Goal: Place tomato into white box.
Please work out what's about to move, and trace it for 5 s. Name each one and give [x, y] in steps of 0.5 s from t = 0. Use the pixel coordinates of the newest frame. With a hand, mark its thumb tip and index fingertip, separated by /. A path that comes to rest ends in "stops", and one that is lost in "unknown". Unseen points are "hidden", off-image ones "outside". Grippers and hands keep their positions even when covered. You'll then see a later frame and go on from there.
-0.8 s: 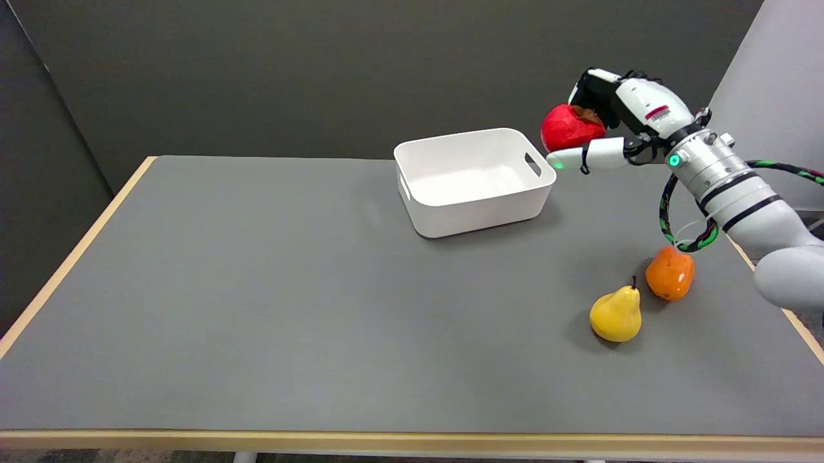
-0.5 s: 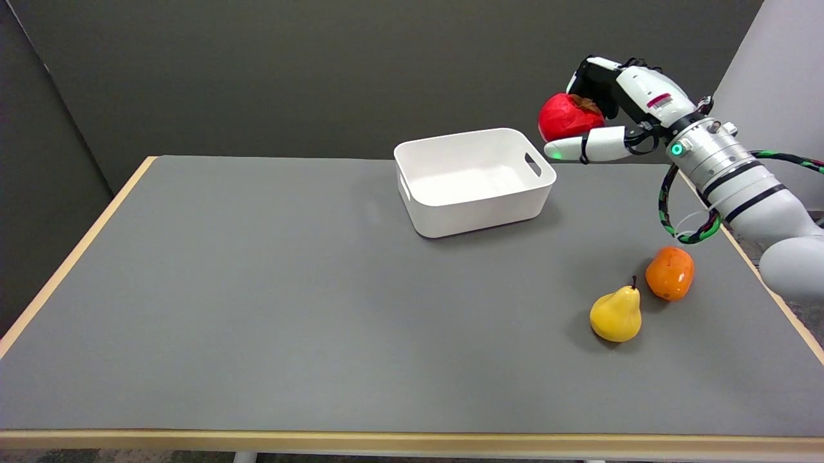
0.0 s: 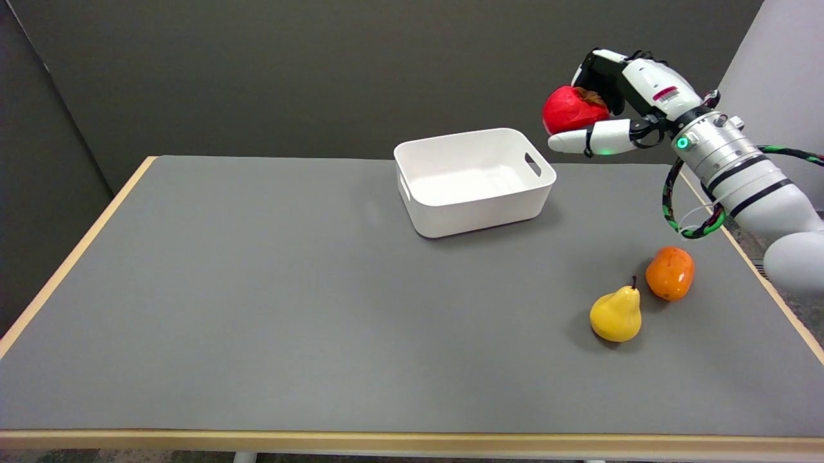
red tomato: [574, 112] [582, 114] [590, 117] [596, 117] [593, 110] [586, 100] [561, 90] [503, 96] [481, 111] [480, 135] [479, 176]
white robot hand: [551, 143]/[570, 94] [559, 143]/[579, 97] [568, 144]/[587, 100] [574, 143]/[593, 101] [570, 136]/[589, 93] [563, 127]/[582, 84] [538, 118]/[557, 74] [483, 123]/[498, 81] [464, 136]/[477, 98] [466, 159]/[476, 122] [469, 147]/[465, 109]

